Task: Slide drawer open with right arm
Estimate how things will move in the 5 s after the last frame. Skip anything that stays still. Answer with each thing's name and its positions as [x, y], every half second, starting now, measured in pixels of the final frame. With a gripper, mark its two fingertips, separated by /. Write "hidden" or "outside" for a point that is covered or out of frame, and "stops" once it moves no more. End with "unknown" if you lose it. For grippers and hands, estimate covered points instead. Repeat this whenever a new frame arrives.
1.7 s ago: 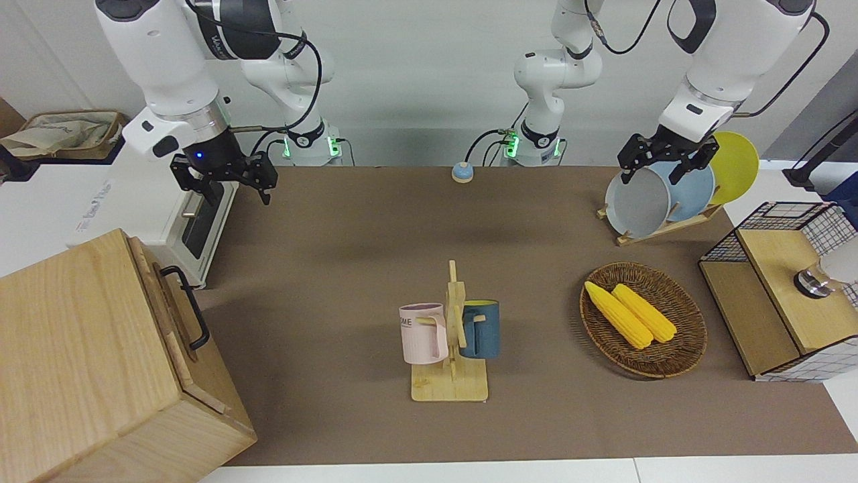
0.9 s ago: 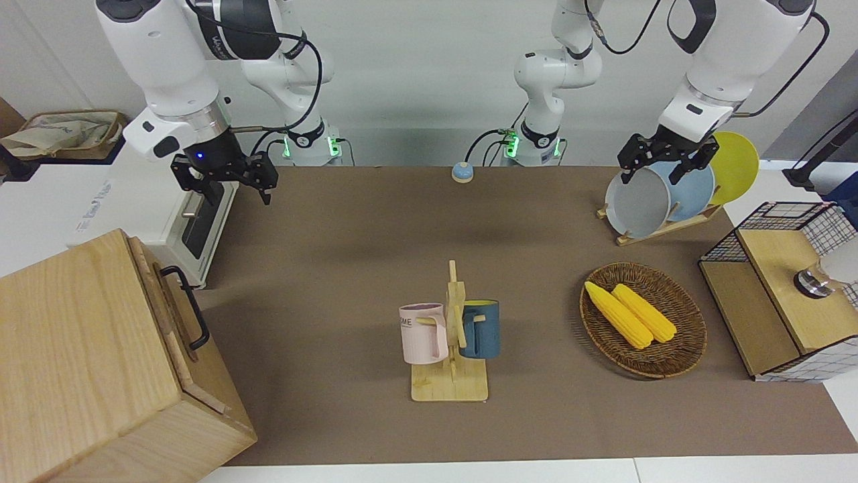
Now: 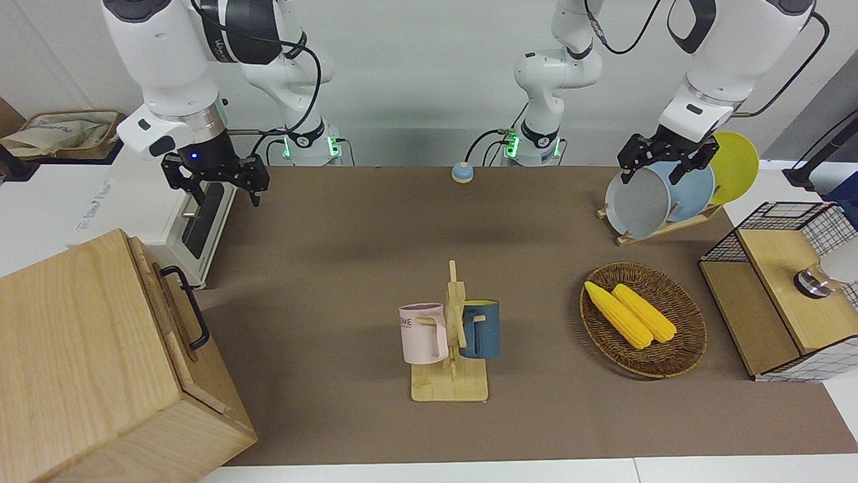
robot's right gripper: [205, 202]/[255, 203] [216, 200]/[267, 201] [227, 192]/[280, 199] [246, 206]/[290, 222] [248, 248]/[275, 265] [220, 281]/[242, 299] [194, 299]/[214, 317] [174, 313]/[189, 324] [175, 318]/[183, 325] stops

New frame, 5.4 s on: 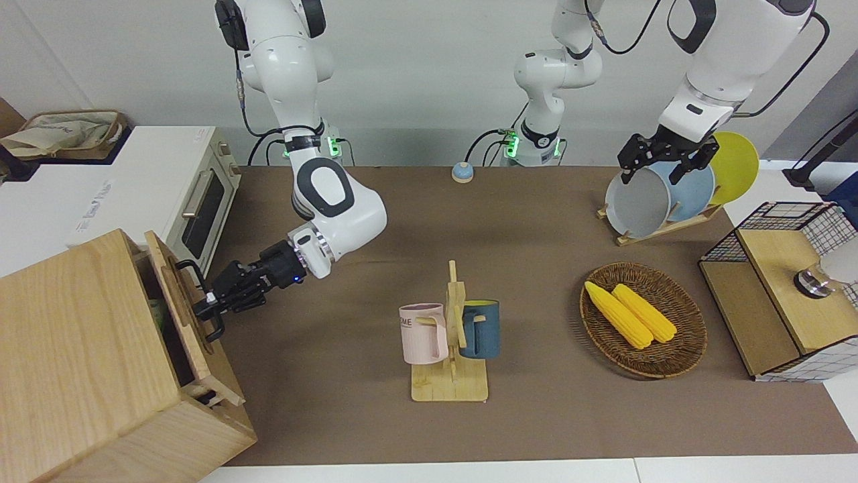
wooden drawer with black handle: [114, 350] [150, 333] [176, 321] [202, 308] [223, 299] [233, 294] stops
small green box: [152, 319] [189, 302] [216, 290] [243, 277] [264, 267] [273, 262] stops
robot's right gripper: [195, 313]/[200, 316] [234, 293]/[238, 297] [262, 279]/[265, 284] [289, 266]/[291, 271] [314, 254]/[316, 259] [319, 250]/[321, 255] [327, 246]/[328, 251] [331, 240]/[335, 252] [338, 229]/[345, 253] [338, 227]/[352, 250] [347, 220]/[374, 239]

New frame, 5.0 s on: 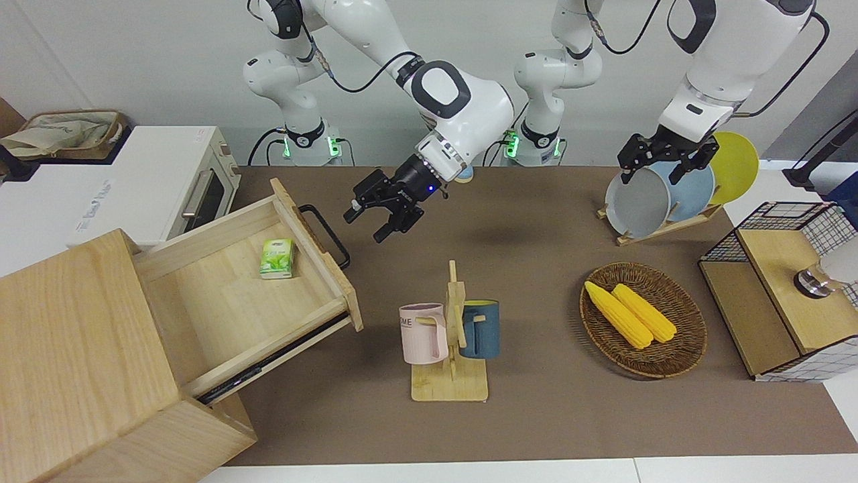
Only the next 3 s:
robot's right gripper: [347, 220]/[374, 239] [330, 216]/[372, 227] [291, 200]/[341, 205] [247, 197]/[300, 196] [212, 204]/[261, 204] stops

